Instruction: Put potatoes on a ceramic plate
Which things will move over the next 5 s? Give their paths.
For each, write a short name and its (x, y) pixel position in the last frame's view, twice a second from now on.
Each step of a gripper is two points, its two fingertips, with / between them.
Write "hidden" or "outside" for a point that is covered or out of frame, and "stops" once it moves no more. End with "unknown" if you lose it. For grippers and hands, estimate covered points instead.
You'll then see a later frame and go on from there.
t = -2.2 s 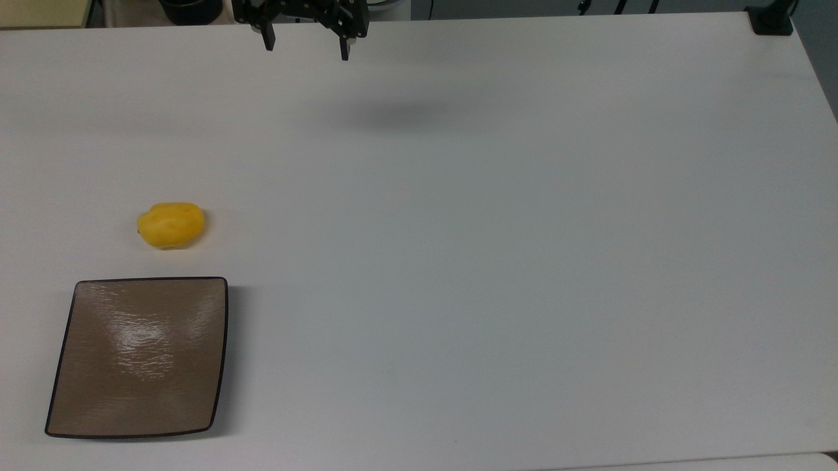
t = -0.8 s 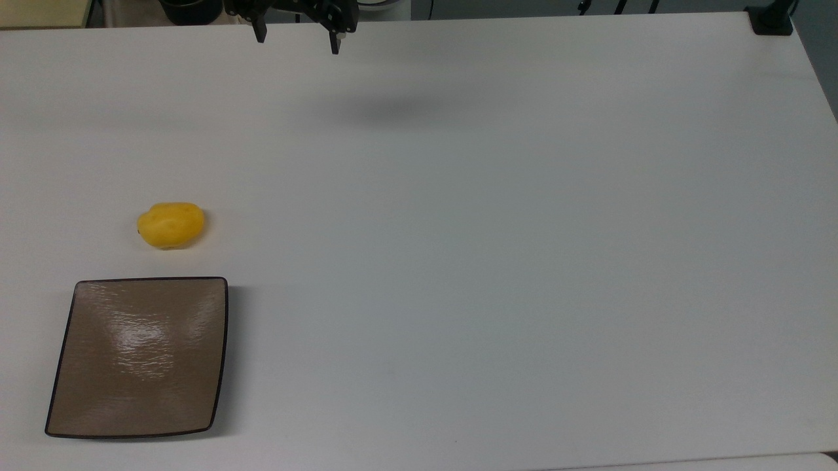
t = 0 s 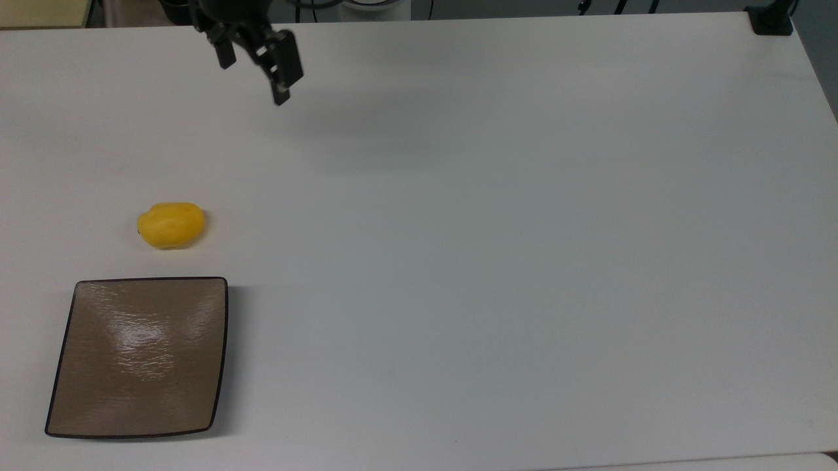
yellow potato: (172, 225) (172, 225) (172, 225) (172, 225) (172, 225) (172, 225) (172, 225) (172, 225) (171, 225) (169, 225) (156, 215)
gripper: (230, 67)/(279, 100) (223, 97)/(252, 140) (209, 158)/(222, 206) (189, 179)/(196, 228) (180, 177)/(184, 227) (174, 186)/(177, 235) (173, 189)/(176, 238) (170, 199)/(173, 248) (172, 209)/(175, 247) (171, 210)/(174, 246) (158, 199)/(160, 236)

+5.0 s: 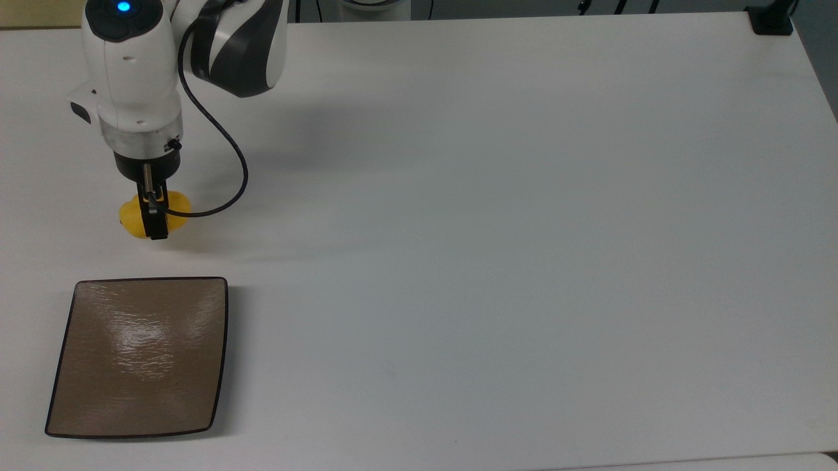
yellow potato: (156, 215) (135, 230) (137, 269) (140, 311) (142, 343) (145, 348) stops
gripper: (157, 199)/(159, 236) (139, 212)/(139, 248) (135, 242)/(135, 277) (143, 287)/(145, 321) (140, 279)/(142, 323) (127, 266)/(127, 312) (164, 192)/(200, 235) (211, 108)/(270, 129) (229, 38)/(296, 51) (286, 36)/(355, 40) (298, 39)/(367, 47)

